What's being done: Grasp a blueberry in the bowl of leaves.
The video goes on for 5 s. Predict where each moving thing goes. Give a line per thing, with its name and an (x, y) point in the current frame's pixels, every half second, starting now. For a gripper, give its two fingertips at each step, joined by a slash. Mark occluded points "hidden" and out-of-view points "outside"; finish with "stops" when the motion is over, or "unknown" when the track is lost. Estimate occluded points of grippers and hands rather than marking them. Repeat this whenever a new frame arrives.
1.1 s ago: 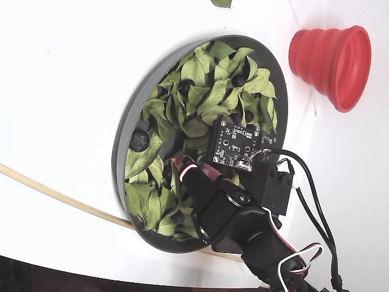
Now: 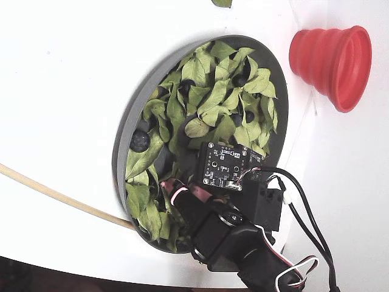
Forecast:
gripper: (191, 188)/(183, 186) (209, 182)/(202, 179) (223, 180)/(216, 176) (238, 169)/(231, 165) (250, 161)/(245, 156) (246, 156)/(240, 151) (246, 148)/(241, 143) (247, 140)/(242, 134) (246, 136)/(242, 130) (243, 135)/(239, 128) (241, 130)/(237, 123)

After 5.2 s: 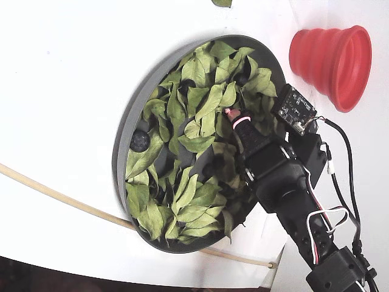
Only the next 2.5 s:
gripper: (244, 128)/(240, 120) (240, 124)/(236, 116) (241, 121)/(237, 114) (241, 119)/(239, 117) (239, 120)/(238, 119) (244, 122)/(244, 121)

